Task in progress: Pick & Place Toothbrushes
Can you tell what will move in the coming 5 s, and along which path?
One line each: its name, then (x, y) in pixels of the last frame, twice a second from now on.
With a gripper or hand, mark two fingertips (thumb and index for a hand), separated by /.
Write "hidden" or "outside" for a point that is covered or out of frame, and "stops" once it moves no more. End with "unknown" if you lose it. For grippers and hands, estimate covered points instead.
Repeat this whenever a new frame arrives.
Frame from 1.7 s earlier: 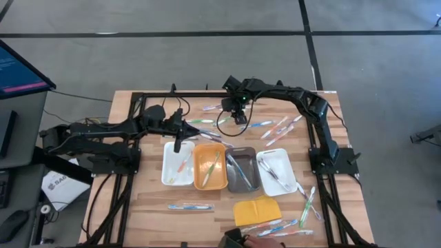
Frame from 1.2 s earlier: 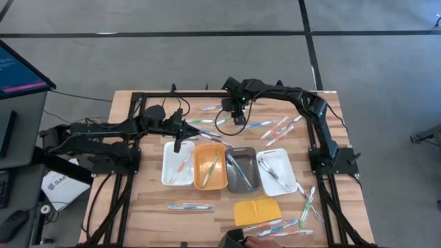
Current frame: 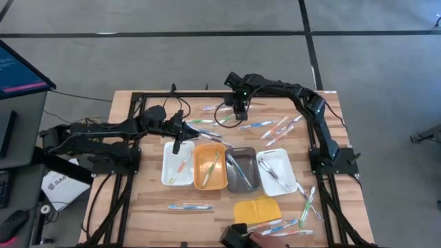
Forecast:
green toothbrush: (227, 118) (227, 118) (229, 118) (229, 120) (223, 131) (213, 166) stops
robot's left gripper: (199, 134)/(199, 135) (199, 134)/(199, 135) (199, 134)/(199, 136) (199, 135)/(199, 136) (198, 139)/(198, 141) (195, 141)/(194, 143) (192, 146)/(192, 148) stops
robot's right gripper: (234, 114)/(234, 109) (234, 118)/(234, 114) (235, 118)/(235, 117) (239, 112)/(239, 112) (230, 125)/(230, 125) (215, 150)/(215, 150) (214, 158)/(214, 158) (215, 162)/(215, 162) (215, 162)/(214, 160) (211, 158)/(205, 151) (218, 153)/(214, 144)

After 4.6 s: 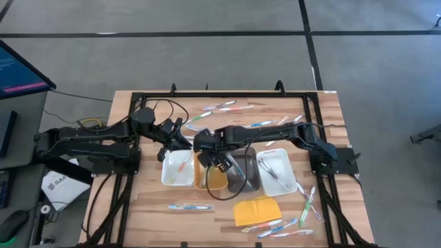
robot's left gripper: (192, 146)/(192, 148) (192, 146)/(192, 148) (192, 148)/(191, 149) (184, 166)/(182, 167) (161, 172)/(159, 174) (151, 175)/(149, 178) (154, 176)/(152, 178) stops
robot's right gripper: (211, 157)/(206, 149) (217, 153)/(213, 145) (216, 166)/(212, 159) (201, 191)/(199, 183) (191, 222)/(188, 215) (189, 208)/(189, 203) (193, 217)/(193, 214) (199, 208)/(199, 207) (196, 211)/(196, 206) (197, 214)/(197, 205) (198, 211)/(197, 203)

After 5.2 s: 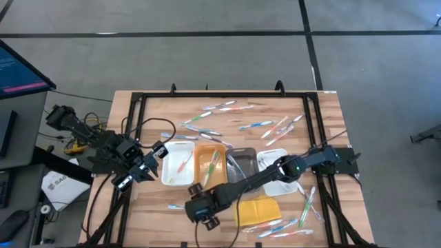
blue toothbrush: (190, 207) (190, 207) (191, 207) (192, 209) (195, 212) (181, 210) (218, 155) (231, 161) (237, 165) stops
robot's right gripper: (198, 213)/(195, 205) (203, 216)/(198, 208) (205, 213)/(200, 206) (205, 212)/(202, 207) (206, 207)/(205, 206) (196, 202)/(196, 202) (235, 163)/(235, 162) (242, 169)/(242, 168) (247, 174)/(247, 174) (251, 179)/(251, 179) (247, 179)/(249, 178)

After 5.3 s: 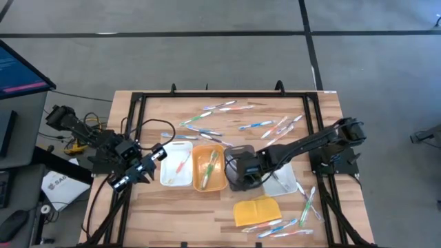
robot's left gripper: (153, 180)/(150, 182) (153, 180)/(150, 182) (158, 178)/(156, 181) (182, 162)/(181, 165) (194, 143)/(194, 145) (197, 141)/(197, 143) (209, 113)/(210, 115) (223, 101)/(224, 103) (228, 108)/(228, 109) (230, 104)/(231, 105) (229, 108)/(230, 110)
robot's right gripper: (245, 178)/(248, 175) (241, 171)/(243, 166) (249, 166)/(249, 166) (244, 160)/(244, 160) (246, 151)/(246, 151) (246, 149)/(246, 149) (246, 119)/(246, 119) (249, 119)/(249, 119) (250, 122)/(250, 122) (250, 122)/(250, 122) (252, 117)/(252, 117)

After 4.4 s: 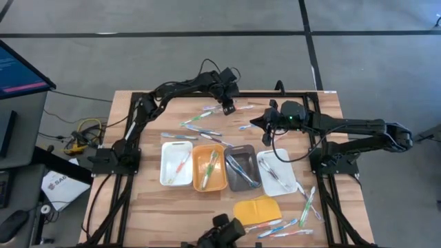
red and white toothbrush: (236, 108) (236, 108) (236, 108) (236, 108) (236, 108) (236, 109) (236, 111) (232, 110) (229, 112) (227, 114) (226, 114)
operator's hand: outside outside outside outside (267, 237)/(266, 230) (268, 238)/(266, 230) (266, 244)/(266, 239) outside outside outside outside
robot's left gripper: (231, 104)/(231, 106) (231, 106)/(232, 109) (231, 111)/(231, 114) (216, 126)/(216, 129) (203, 133)/(202, 136) (203, 137)/(202, 140) (203, 137)/(202, 140) (204, 122)/(204, 126) (217, 116)/(217, 120) (224, 112)/(224, 120) (223, 109)/(223, 115)
robot's right gripper: (250, 122)/(250, 122) (251, 120)/(251, 120) (251, 104)/(252, 103) (239, 108)/(241, 101) (240, 112)/(241, 106) (242, 112)/(242, 108) (246, 114)/(246, 113) (240, 112)/(240, 112) (235, 118)/(235, 118) stops

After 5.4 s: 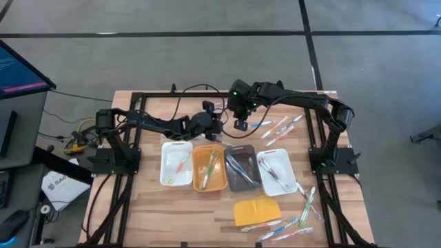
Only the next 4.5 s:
red and white toothbrush: (225, 114) (218, 115) (206, 116) (196, 120) (202, 126) (202, 133) (203, 132) (205, 130) stops
robot's left gripper: (221, 113)/(221, 114) (216, 119)/(216, 119) (206, 116)/(206, 117) (194, 123)/(194, 124) (203, 129)/(203, 130) (206, 136)/(205, 137) (207, 135)/(207, 136) (210, 134)/(210, 135) stops
robot's right gripper: (234, 117)/(234, 116) (226, 109)/(226, 97) (225, 113)/(221, 98) (234, 124)/(228, 107) (234, 140)/(227, 123) (231, 141)/(225, 123) (214, 141)/(210, 124) (210, 144)/(205, 127) (209, 142)/(205, 125) (208, 141)/(205, 127)

